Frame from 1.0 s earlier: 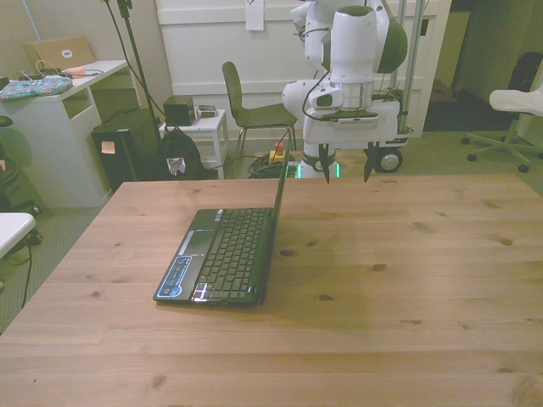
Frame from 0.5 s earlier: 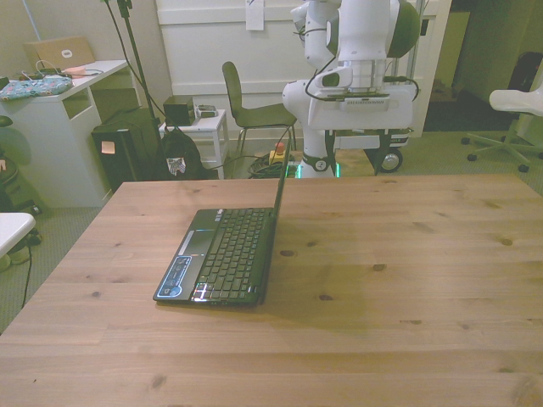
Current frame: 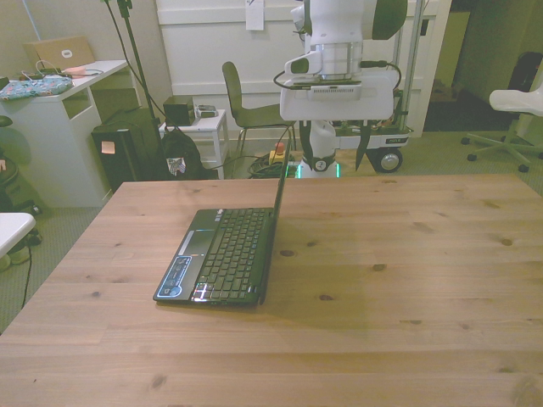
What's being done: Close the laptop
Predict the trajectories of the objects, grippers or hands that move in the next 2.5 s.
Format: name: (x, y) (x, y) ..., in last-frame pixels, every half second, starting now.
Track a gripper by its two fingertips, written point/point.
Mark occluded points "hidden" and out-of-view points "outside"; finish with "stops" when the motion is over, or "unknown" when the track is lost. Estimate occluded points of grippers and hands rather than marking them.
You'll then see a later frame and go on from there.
gripper: (315, 164)/(356, 165) (304, 174)/(344, 175) (308, 181)/(328, 182) (312, 182)/(318, 183) (294, 181)/(294, 181) (224, 176)/(224, 176)

